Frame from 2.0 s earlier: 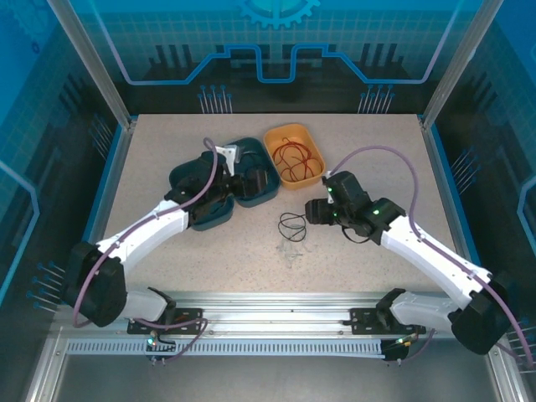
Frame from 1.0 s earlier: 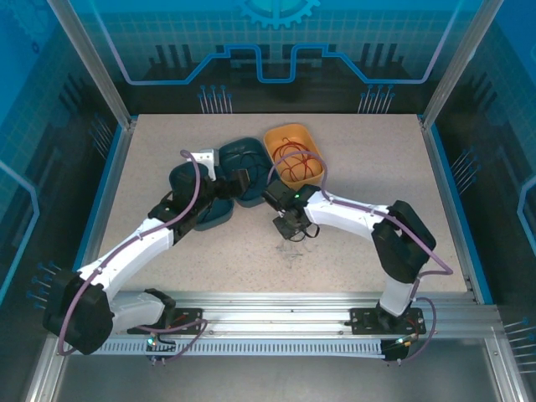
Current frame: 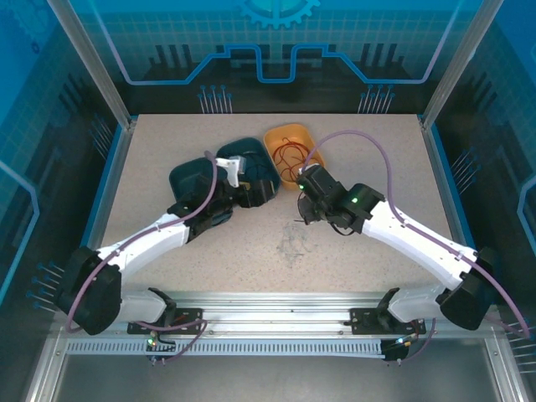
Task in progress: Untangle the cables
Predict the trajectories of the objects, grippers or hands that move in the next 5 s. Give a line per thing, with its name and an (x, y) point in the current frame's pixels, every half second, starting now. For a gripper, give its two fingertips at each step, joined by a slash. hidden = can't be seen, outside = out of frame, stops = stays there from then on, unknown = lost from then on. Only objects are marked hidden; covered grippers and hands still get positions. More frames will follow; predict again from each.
black cable: (306, 206) (302, 199) (299, 192) (293, 185) (272, 172) (255, 163) (254, 167) (252, 171) (252, 176) stops
robot's left gripper: (250, 186)/(271, 186) (287, 200)/(300, 204) (300, 201)/(300, 202) (281, 181)/(281, 181) (260, 157)/(260, 157) (252, 151)/(253, 151) (250, 156)/(250, 156) (245, 162)/(245, 162) (235, 173)/(242, 173) (228, 162)/(244, 163) (238, 175)/(265, 178)
robot's right gripper: (312, 202)/(313, 202) (312, 198)/(313, 198) (309, 199)/(310, 198) (314, 200)/(331, 198) (314, 198)/(344, 197) (313, 198)/(342, 197) (311, 199)/(340, 198) (311, 198)/(340, 197) (319, 200)/(349, 202) (318, 204)/(348, 207) (319, 218)/(344, 219)

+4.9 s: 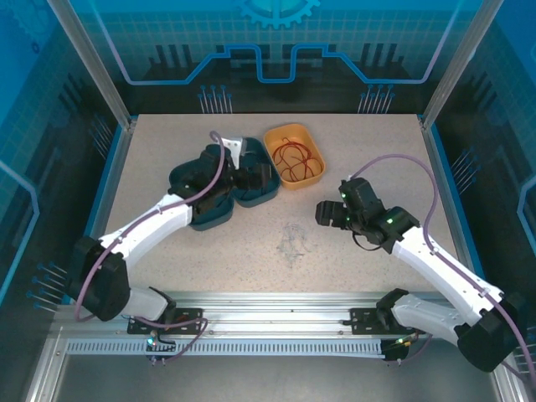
thin white cable: (292, 244) (292, 244) (292, 244) (292, 244) (301, 237) (320, 228) (329, 223) (331, 217) (330, 210) (330, 207) (338, 194)
thin white cable: (291, 242) (291, 242) (291, 242) (291, 242) (300, 237) (318, 230) (326, 227) (327, 225) (324, 223) (322, 220) (319, 216)
thin white cable: (293, 246) (293, 246) (293, 246) (293, 246) (302, 240) (322, 233) (331, 231) (333, 230) (333, 229) (331, 229) (328, 229)
robot's left gripper: (238, 165)/(265, 168) (219, 181)/(248, 180) (212, 179)/(241, 176) (210, 179)/(239, 175) (215, 179)/(243, 177) (246, 186)/(270, 189) (282, 221)/(298, 228) (292, 216)/(306, 224) (299, 210)/(310, 219) (310, 206)/(318, 214) (311, 207)/(311, 207)
robot's right gripper: (322, 211)/(349, 214) (291, 247)/(311, 239) (280, 250)/(289, 245) (284, 253)/(288, 250) (291, 233)/(292, 233) (318, 211)/(320, 211) (323, 213)/(324, 212) (325, 203)/(326, 203) (327, 192)/(329, 191) (325, 190)/(327, 189) (341, 170)/(343, 170)

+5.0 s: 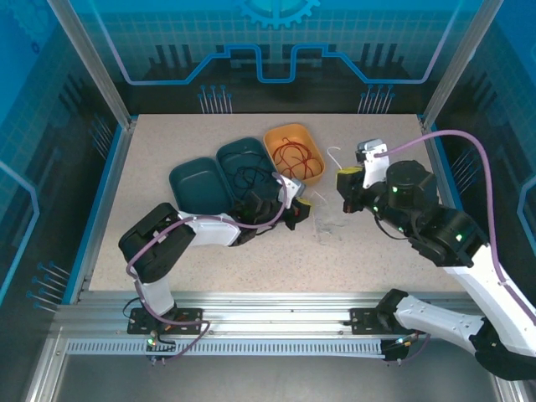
thin white cable: (337, 194) (355, 185) (375, 185) (416, 176) (360, 173) (308, 163) (257, 152) (213, 162) (211, 187) (209, 203) (209, 204)
thin white cable: (320, 216) (313, 218) (301, 219) (296, 224) (298, 236) stops
thin white cable: (328, 229) (323, 231) (318, 230) stops
robot's left gripper: (312, 206)/(312, 206) (298, 213)/(298, 213) (281, 212)/(282, 212) (275, 214)/(276, 214) (278, 216)/(289, 224) (246, 185)/(273, 202) (204, 173)/(238, 185) (162, 170)/(200, 177) (161, 171)/(199, 177) (167, 169)/(205, 176) (186, 163)/(223, 170)
robot's right gripper: (338, 173)/(340, 172) (366, 152)/(368, 151) (412, 156)/(414, 156) (441, 150)/(442, 150) (375, 145)/(376, 145) (317, 136)/(317, 136) (252, 124)/(252, 124) (207, 140)/(208, 140) (196, 166)/(198, 164) (203, 172)/(209, 169) (250, 182)/(261, 178)

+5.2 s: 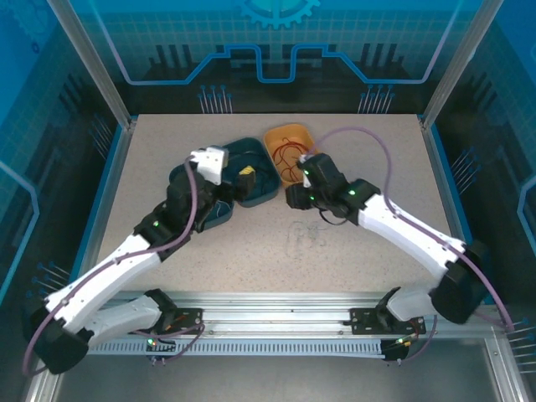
thin white cable: (298, 238) (298, 238) (298, 238) (298, 238) (299, 236) (303, 227) (305, 208) (307, 194) (320, 184) (320, 192) (321, 194)
thin white cable: (317, 231) (317, 231) (317, 231) (317, 231) (317, 231) (315, 231) (306, 231) (301, 227) (315, 215) (310, 226) (309, 229)
robot's left gripper: (215, 158)/(248, 168) (272, 197)/(288, 207) (288, 219)/(295, 228) (291, 221)/(296, 229) (296, 224)/(298, 227) (298, 217)/(299, 217) (292, 201)/(292, 201) (297, 169)/(298, 169) (309, 165)/(309, 165) (316, 173)/(317, 173) (318, 174)/(319, 174)
robot's right gripper: (290, 194)/(303, 192) (325, 225)/(339, 226) (327, 223)/(354, 230) (329, 223)/(359, 230) (330, 223)/(360, 231) (333, 228)/(358, 236) (333, 226)/(360, 236) (336, 226)/(362, 237) (323, 223)/(340, 228) (325, 223)/(339, 228) (319, 222)/(330, 227)

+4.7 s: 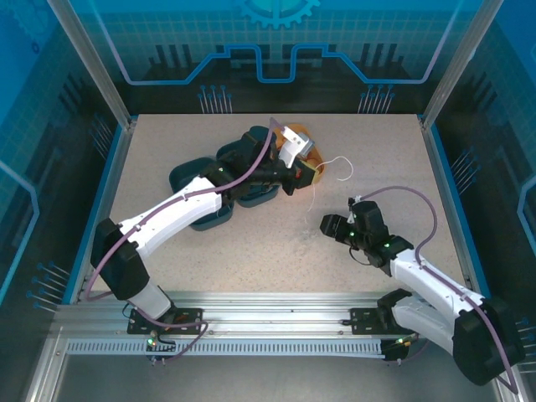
thin white cable: (321, 194) (322, 194) (320, 193) (319, 192) (309, 188) (264, 171) (225, 169) (209, 159) (212, 154) (214, 148) (205, 148)
thin white cable: (310, 230) (309, 228) (314, 227) (320, 227) (329, 227) (347, 232) (358, 234) (358, 233) stops
robot's left gripper: (317, 174)/(317, 174) (319, 174)/(319, 174) (319, 174)/(319, 174) (320, 176)/(320, 176) (293, 174)/(294, 174) (240, 151)/(240, 151) (207, 138)/(208, 138) (180, 118)/(180, 118) (168, 110)/(168, 110) (184, 102)/(185, 102) (183, 104)/(183, 104)
robot's right gripper: (324, 222)/(336, 226) (320, 225)/(329, 229) (316, 222)/(325, 226) (321, 222)/(323, 223) (344, 225)/(344, 225) (367, 236)/(368, 237) (370, 241)/(371, 241) (369, 239)/(370, 239) (369, 240)/(369, 240) (368, 238)/(368, 238) (367, 235)/(368, 236)

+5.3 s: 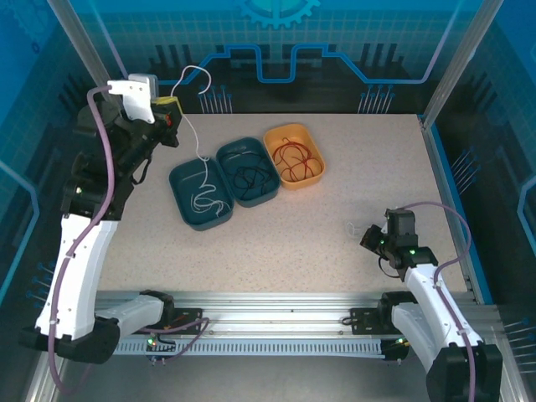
thin white cable: (200, 148) (195, 154) (196, 167) (203, 180) (207, 187) (207, 188) (208, 189) (208, 193) stops
thin white cable: (355, 231) (354, 232) (354, 232) (354, 232) (353, 231) (351, 230) (349, 228) (343, 223) (332, 209) (329, 204) (329, 203)
robot's left gripper: (175, 100)/(176, 100) (161, 104)/(161, 104) (173, 135)/(173, 135) (187, 163)/(187, 163) (189, 189)/(189, 189) (186, 189)/(197, 188) (222, 161)/(238, 163) (287, 196)/(299, 202) (302, 199)/(310, 204) (311, 205)/(316, 207) (314, 210)/(318, 212)
robot's right gripper: (367, 236)/(368, 236) (366, 236)/(367, 237) (366, 237)/(367, 237) (366, 237)/(366, 237) (365, 237)/(366, 238) (365, 238)/(367, 239) (362, 238)/(364, 239) (352, 229)/(352, 229) (342, 215)/(342, 215) stops

